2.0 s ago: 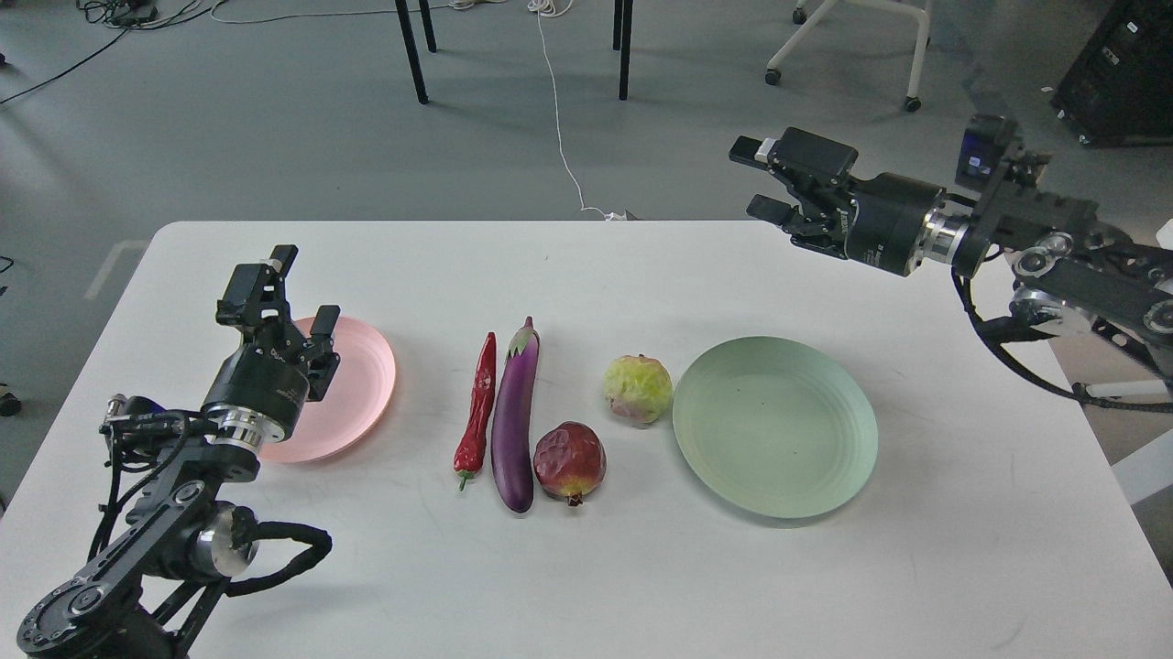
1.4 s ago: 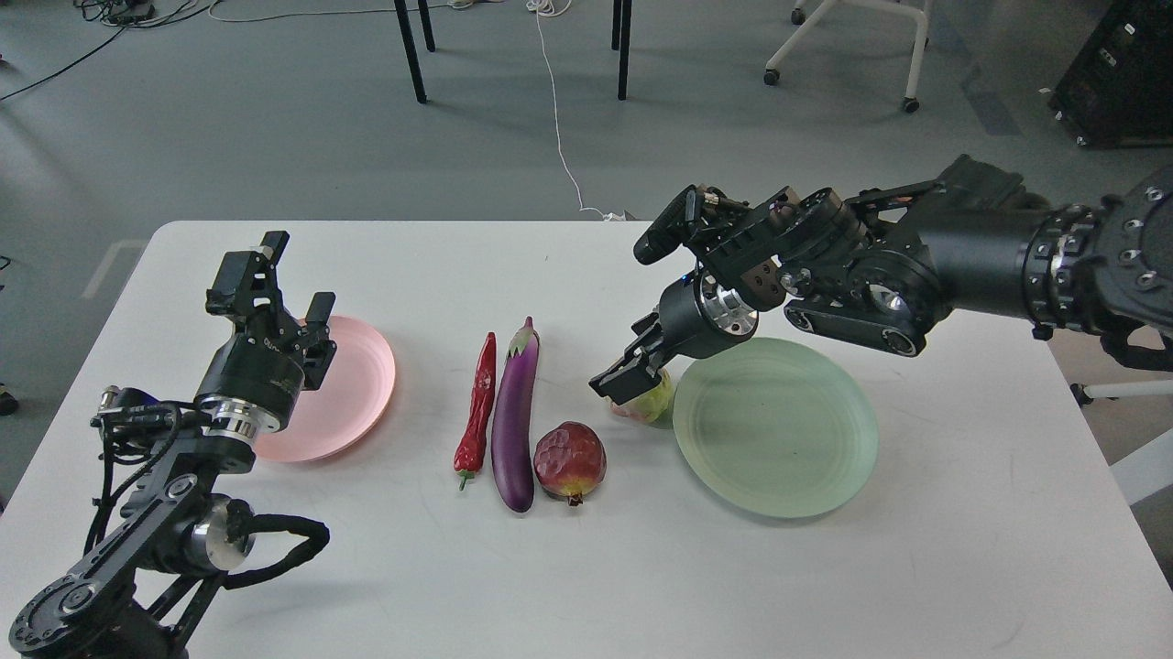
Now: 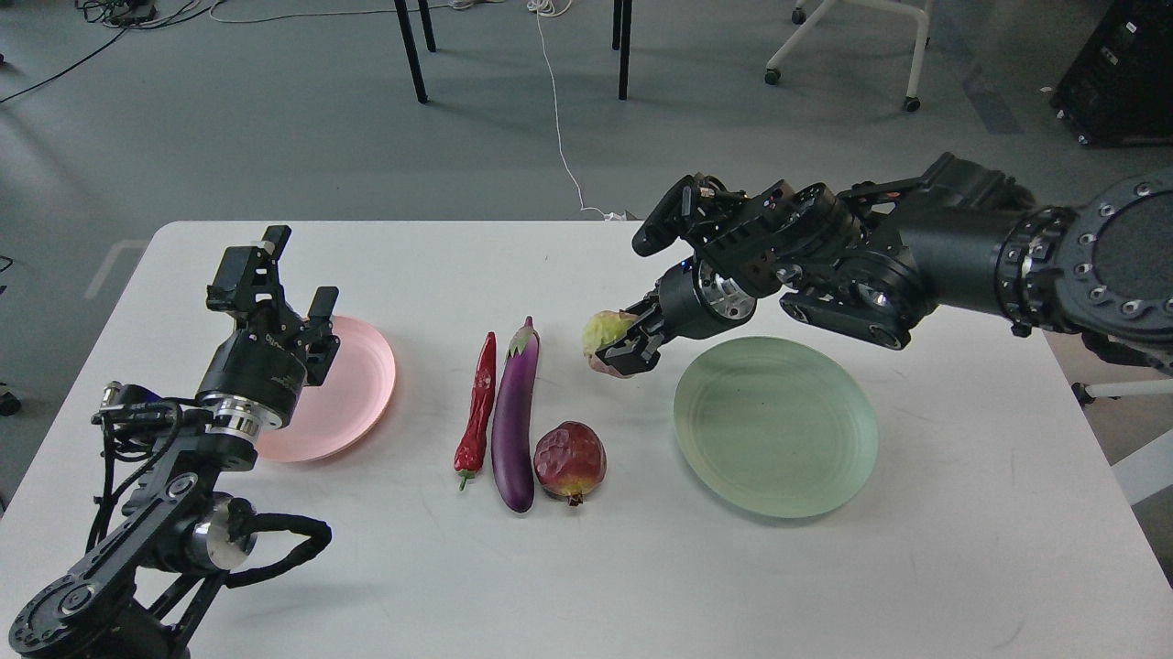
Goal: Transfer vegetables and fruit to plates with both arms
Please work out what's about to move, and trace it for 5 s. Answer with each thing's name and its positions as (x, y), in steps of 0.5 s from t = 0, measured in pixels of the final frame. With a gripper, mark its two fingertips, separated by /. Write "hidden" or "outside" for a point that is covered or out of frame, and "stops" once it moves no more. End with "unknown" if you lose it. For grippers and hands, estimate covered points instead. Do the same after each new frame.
yellow-green fruit: (612, 342) (732, 343) (794, 376) (800, 381) (803, 384) (803, 384) hidden hidden hidden (803, 384) (804, 384)
red pomegranate: (568, 461) (568, 461) (568, 461) (568, 461) (568, 461) (568, 461) (568, 461) (565, 457) (615, 432) (738, 400) (748, 401)
robot's left gripper: (288, 230)/(337, 286) (293, 230)/(343, 286) (297, 229)/(346, 285) (297, 229)/(346, 285) (295, 228)/(345, 284) (296, 228)/(345, 285) (294, 229)/(343, 285) (293, 230)/(343, 286) (293, 231)/(342, 287) (292, 231)/(340, 287) (217, 157)/(267, 216)
robot's right gripper: (610, 355)/(627, 330) (766, 366)/(787, 337) (762, 371)/(801, 324) (560, 440)/(595, 383) (570, 461)/(603, 404) (560, 470)/(593, 414) (553, 478)/(586, 426) (564, 465)/(580, 439) (608, 405)/(622, 375) (746, 425)/(774, 365) (707, 189)/(746, 207)

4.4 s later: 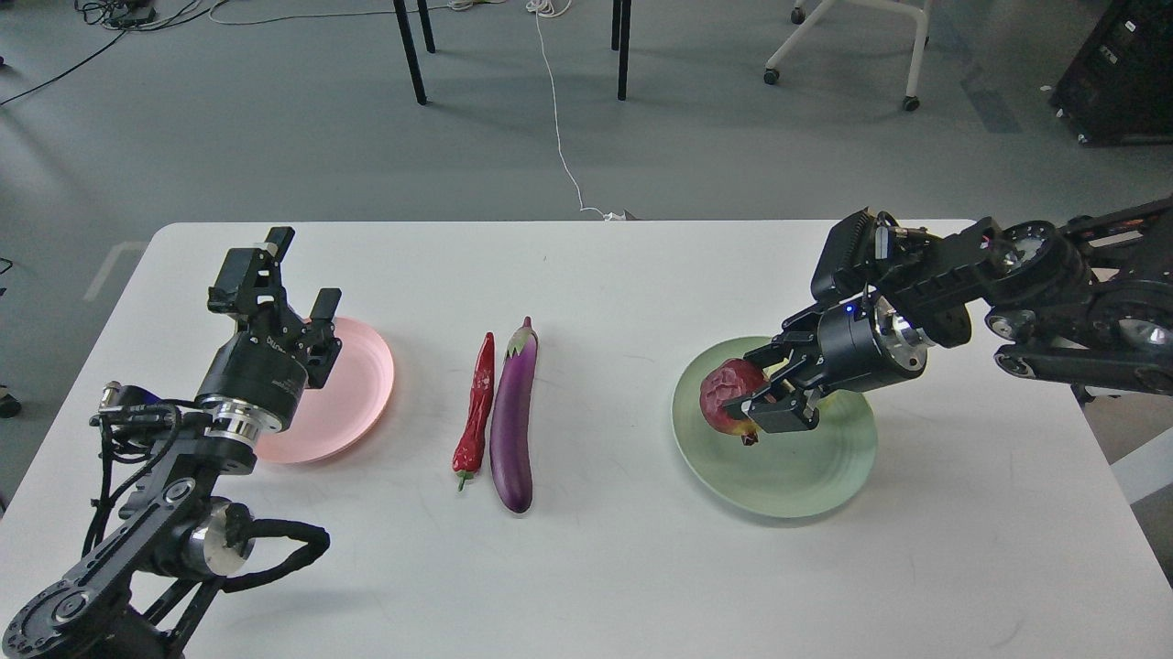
red pomegranate: (735, 397) (749, 405) (744, 383) stops
purple eggplant: (513, 416) (513, 416) (513, 416) (513, 416) (513, 416) (515, 417) (512, 403) (475, 345) (329, 372) (265, 381) (275, 381)
robot's left gripper: (291, 231)/(340, 288) (238, 186)/(288, 244) (467, 270)/(444, 285) (547, 370)/(495, 340) (532, 402)/(475, 374) (535, 417)/(504, 404) (547, 418)/(535, 414) (476, 339)/(462, 334) (295, 361)/(245, 353) (309, 350)/(249, 339) (515, 362)/(461, 340)
robot's right gripper: (737, 422)/(764, 361) (702, 256)/(748, 239) (913, 140)/(867, 211) (935, 185)/(887, 251) (933, 188)/(885, 254) (934, 188)/(885, 254) (934, 191)/(886, 257) (928, 194)/(881, 259) stops

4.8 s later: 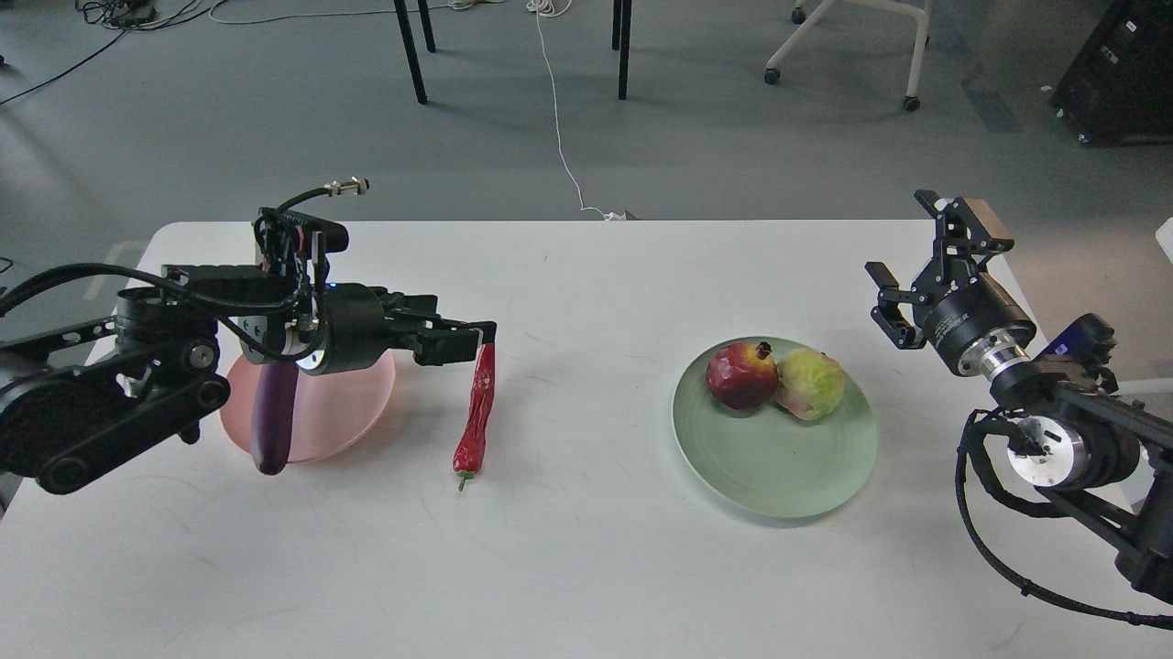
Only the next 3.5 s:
red chili pepper: (476, 410) (476, 410) (476, 410) (487, 414) (489, 402) (450, 356) (353, 375) (328, 384)
robot's left gripper: (477, 334)/(423, 313) (513, 403)/(460, 377) (495, 431)/(459, 413) (490, 427)/(481, 423) (492, 425)/(489, 422) (447, 345)/(440, 343) (373, 353)/(316, 345) (421, 163)/(396, 216)

